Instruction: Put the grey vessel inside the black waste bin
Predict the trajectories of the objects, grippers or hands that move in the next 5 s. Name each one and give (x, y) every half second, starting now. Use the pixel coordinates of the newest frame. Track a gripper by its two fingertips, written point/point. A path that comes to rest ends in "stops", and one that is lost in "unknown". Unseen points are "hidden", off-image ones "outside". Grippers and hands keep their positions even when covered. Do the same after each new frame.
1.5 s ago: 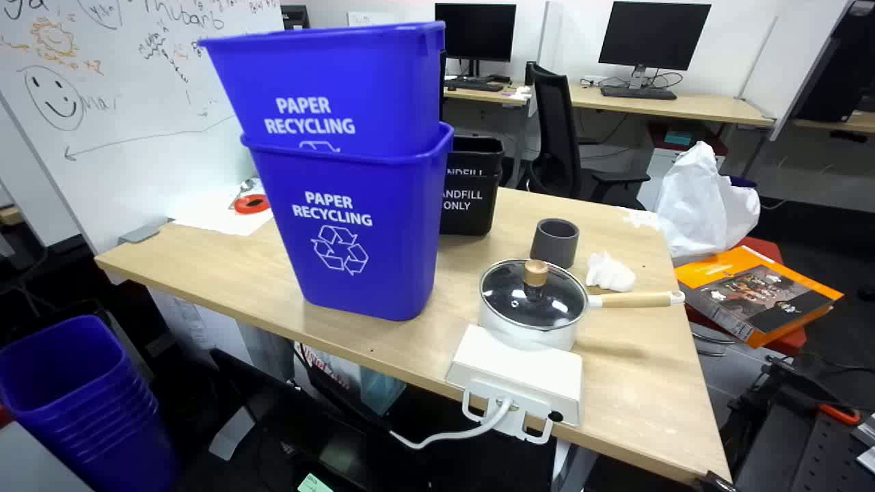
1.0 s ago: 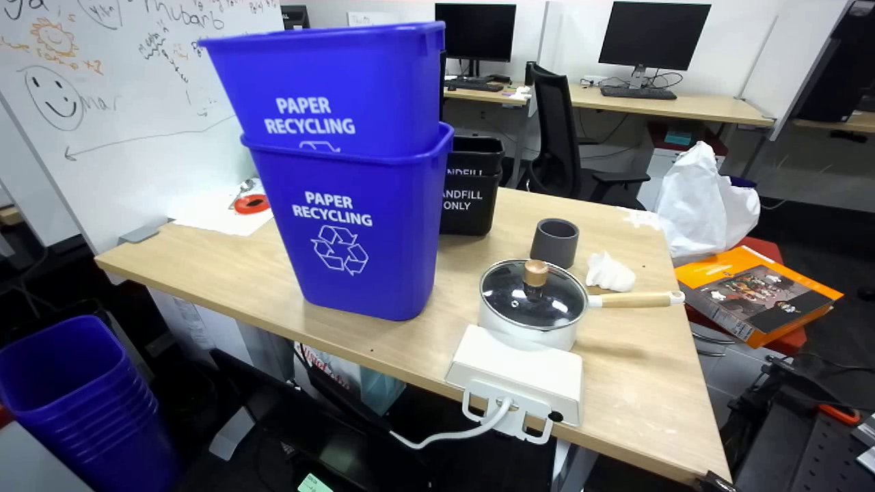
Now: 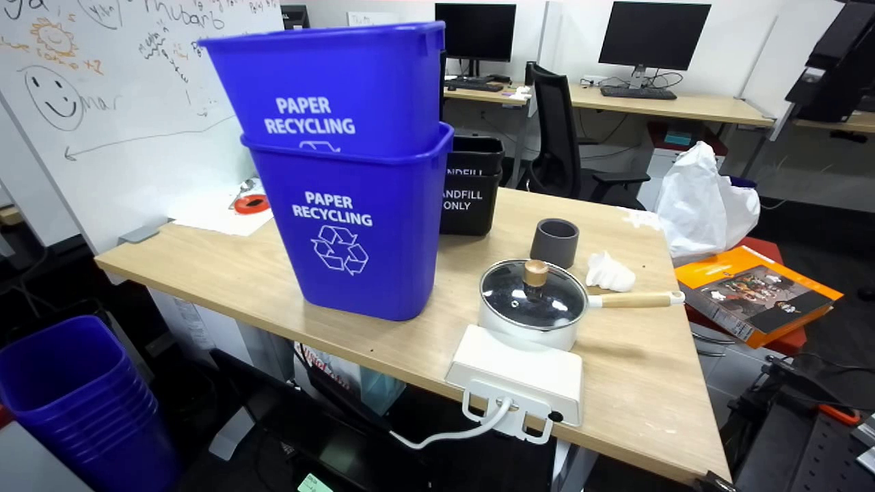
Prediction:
gripper: (798, 104)/(794, 103) (799, 102)/(795, 102) (803, 118)/(797, 118) (801, 159)/(794, 159) (799, 161)/(792, 162) (798, 162)/(791, 163) (751, 182)/(744, 186) (720, 202)/(714, 209) (720, 201)/(714, 209) (712, 205)/(707, 211) (681, 225)/(676, 233)

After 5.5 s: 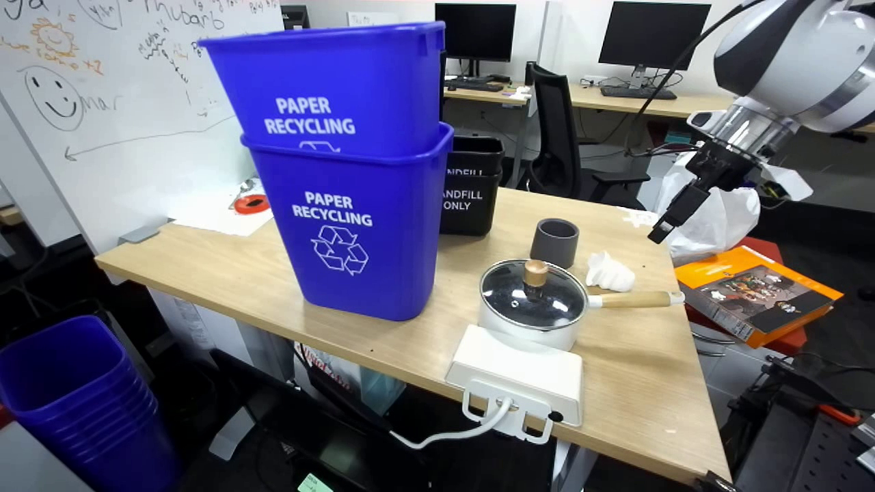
gripper: (657, 232)/(652, 242) (635, 236)/(632, 247) (635, 235)/(631, 246) (624, 231)/(619, 242) (597, 237)/(592, 252) (591, 240)/(586, 256) (591, 240)/(586, 257) (587, 224)/(581, 240) (576, 205)/(568, 221) (572, 220)/(566, 239) (568, 226)/(562, 244)

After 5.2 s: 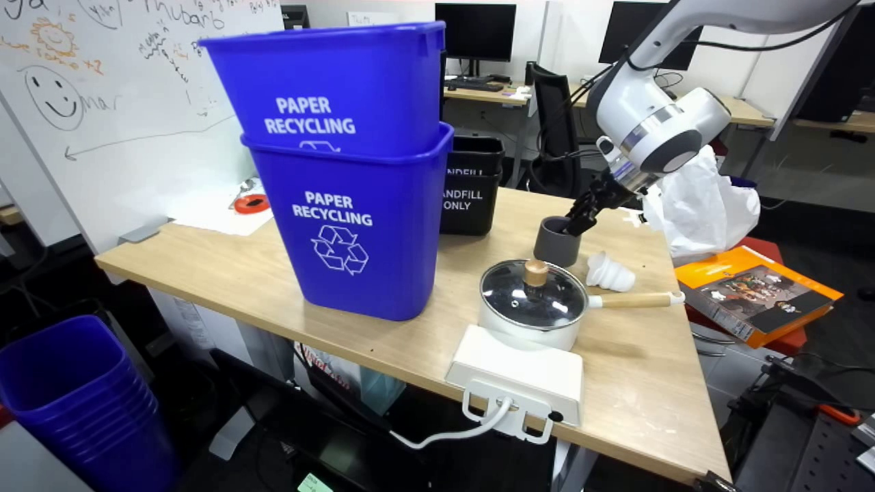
grey cup: (556, 242) (556, 242) (555, 228) (532, 176) (529, 154) (524, 140) (517, 122) (506, 116) (496, 121) (489, 109) (482, 108)
gripper: (563, 226)/(559, 239) (560, 226)/(559, 230) (560, 213)/(558, 216) (537, 162)/(535, 165) (537, 137)/(535, 141) (530, 122)/(528, 126) (527, 108)/(525, 112) (516, 104)/(514, 108) (508, 107)/(505, 110) (504, 97)/(501, 99) (496, 95)/(494, 97)

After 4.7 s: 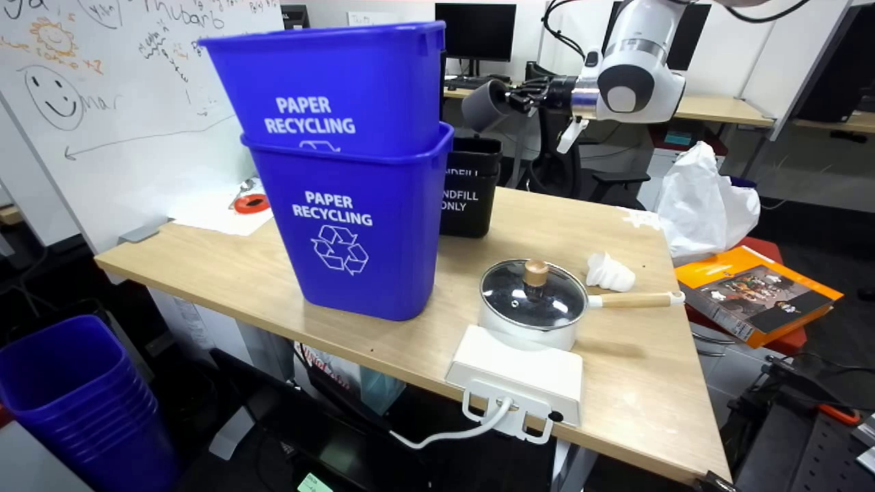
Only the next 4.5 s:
grey cup: (487, 105) (479, 109) (472, 96) (428, 36) (431, 74) (443, 92) (453, 114) (454, 126) hidden hidden
gripper: (501, 93)/(498, 96) (493, 98)/(491, 100) (493, 97)/(491, 99) (441, 32)/(438, 32) (444, 64)/(442, 66) (452, 84)/(450, 86) (460, 104)/(458, 107) (465, 108)/(461, 114) (473, 104)/(461, 118) (475, 102)/(462, 118)

